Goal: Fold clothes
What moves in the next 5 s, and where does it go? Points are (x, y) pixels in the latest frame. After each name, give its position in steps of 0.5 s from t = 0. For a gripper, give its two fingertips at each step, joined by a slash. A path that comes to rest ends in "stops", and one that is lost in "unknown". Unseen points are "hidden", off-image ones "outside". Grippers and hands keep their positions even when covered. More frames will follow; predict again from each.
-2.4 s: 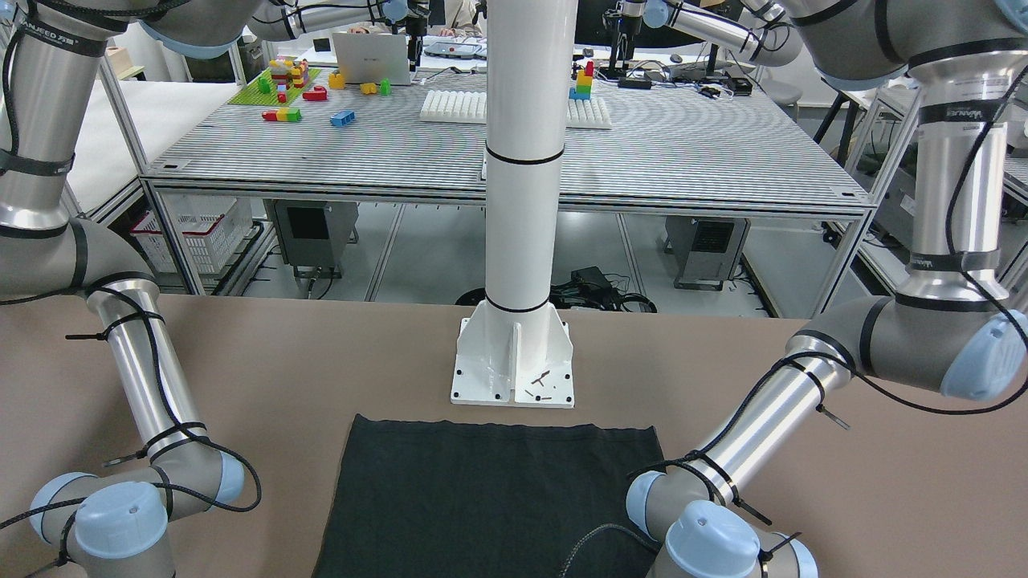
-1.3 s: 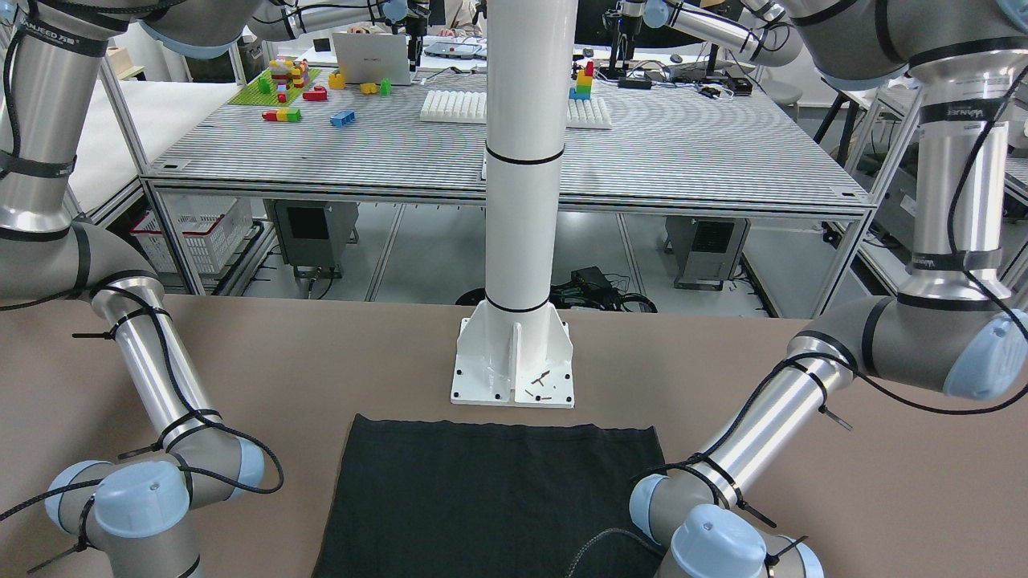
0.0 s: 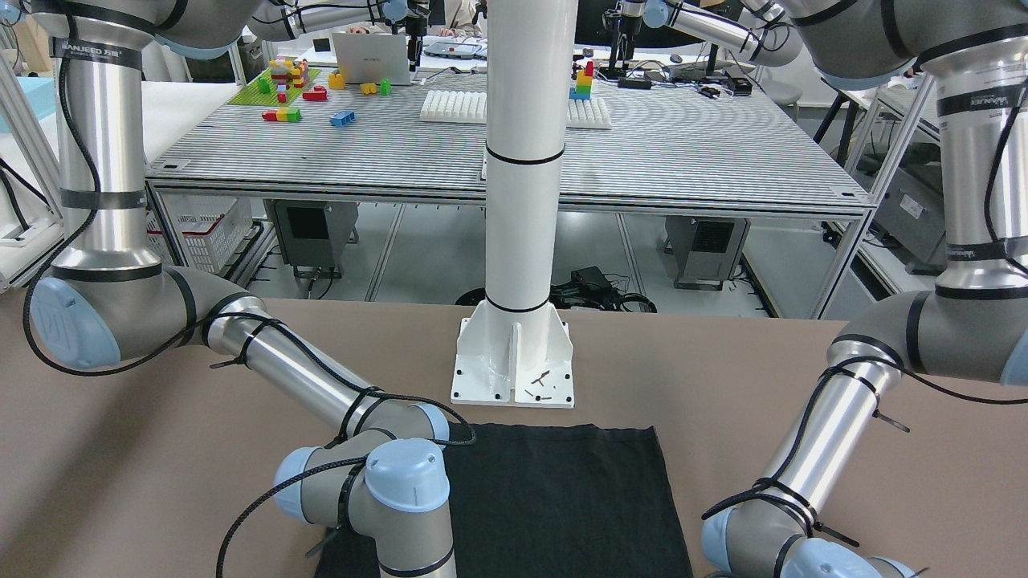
left gripper: outside outside outside outside (366, 475)/(410, 477) (357, 430)/(392, 431) (357, 414)/(389, 413) (358, 398)/(387, 396) stops
right gripper: outside outside outside outside (634, 454)/(671, 478) (634, 429)/(671, 442) (634, 424)/(671, 433) (634, 419)/(670, 424) (634, 418)/(670, 422) (637, 420)/(666, 424) (642, 423)/(660, 426)

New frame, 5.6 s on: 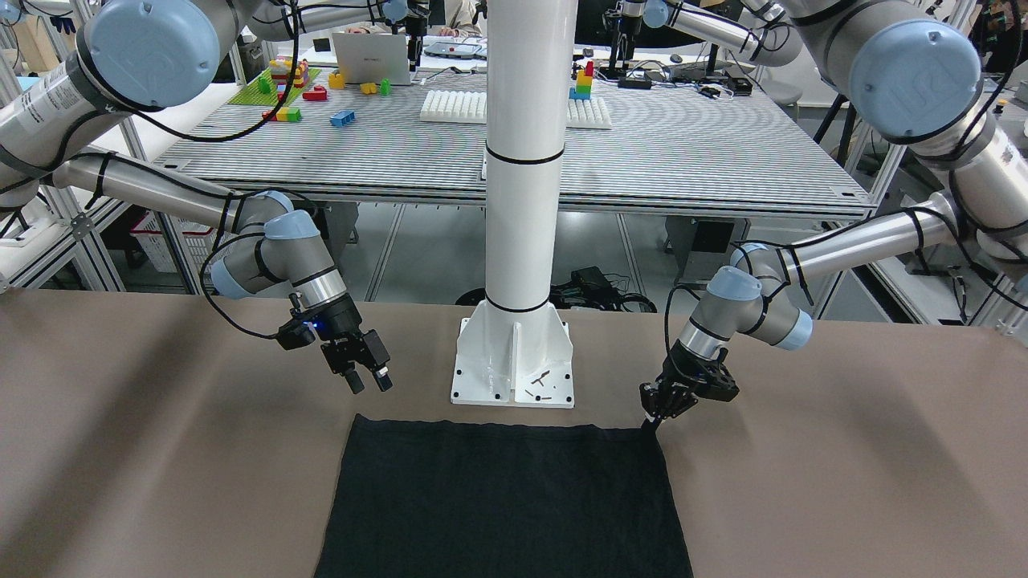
black T-shirt: (503, 507) (503, 507) (503, 507) (503, 507) (503, 507) (503, 507) (502, 504) (502, 501) (501, 498) (504, 475) (505, 456)
left gripper: (358, 392)/(385, 389) (351, 400)/(376, 398) (345, 408)/(367, 408) (343, 414)/(361, 415) (349, 418)/(361, 418) (355, 422)/(361, 421) (354, 416)/(360, 415) (353, 410)/(359, 408) (352, 404)/(358, 402) (364, 350)/(369, 348) (372, 306)/(377, 303)
right gripper: (647, 425)/(652, 429) (647, 425)/(652, 428) (647, 424)/(652, 427) (647, 424)/(652, 427) (647, 424)/(652, 427) (647, 424)/(652, 427) (657, 432)/(662, 435) (667, 440)/(673, 443) (677, 449)/(683, 452) (660, 382)/(666, 385) (646, 327)/(651, 330)

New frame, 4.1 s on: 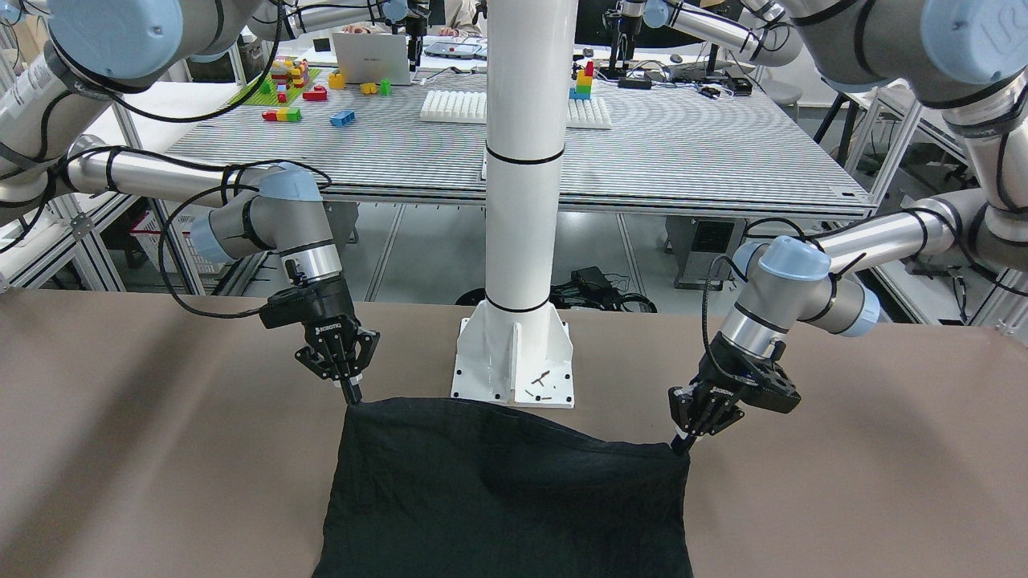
black T-shirt: (501, 498) (504, 472) (505, 457) (502, 463) (502, 490) (504, 527) (502, 535) stops
left gripper: (352, 403)/(358, 401) (365, 343)/(371, 340) (370, 309)/(375, 306) (356, 332)/(362, 329) (324, 398)/(331, 395) (282, 486)/(290, 483) (284, 516)/(292, 513) outside outside outside outside
right gripper: (678, 450)/(684, 453) (658, 372)/(663, 375) (648, 332)/(652, 335) (658, 369)/(663, 374) (678, 449)/(684, 453) (703, 550)/(711, 555) outside outside outside outside outside

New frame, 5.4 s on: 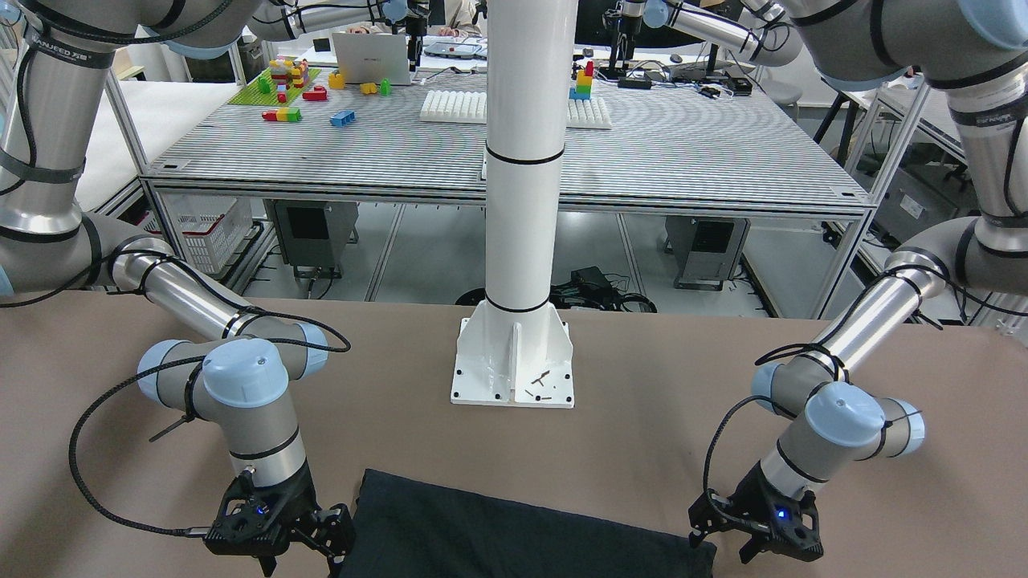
black T-shirt: (503, 543) (503, 543) (503, 543) (491, 541) (480, 540) (487, 544) (493, 548) (499, 552) stops
right gripper: (692, 544)/(744, 560) (690, 554)/(724, 568) (697, 560)/(707, 566) outside outside outside outside outside outside outside outside

